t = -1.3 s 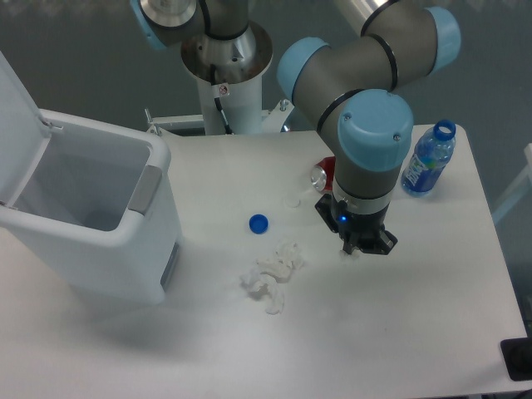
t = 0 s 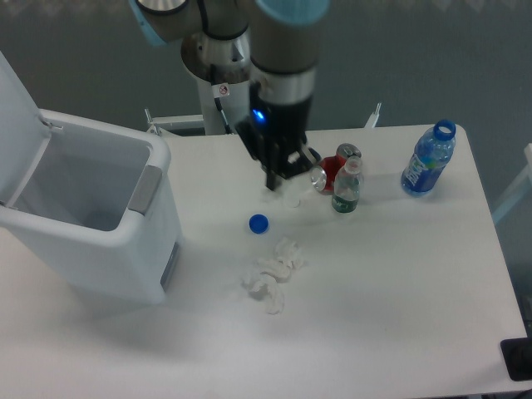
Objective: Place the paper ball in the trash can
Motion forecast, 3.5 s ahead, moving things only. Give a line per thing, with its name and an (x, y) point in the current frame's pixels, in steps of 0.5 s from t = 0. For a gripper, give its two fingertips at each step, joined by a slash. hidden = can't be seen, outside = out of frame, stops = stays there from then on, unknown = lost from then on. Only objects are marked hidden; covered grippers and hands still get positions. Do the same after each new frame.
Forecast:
small white paper ball: (273, 192) (193, 182) (131, 175) hidden hidden hidden hidden hidden
black two-finger gripper: (269, 187)/(274, 190) (188, 177)/(194, 180) (131, 170)/(141, 175) (154, 178)/(182, 191) (177, 185)/(223, 207) (222, 198)/(276, 226) (294, 218)/(344, 248) (334, 229)/(382, 260)

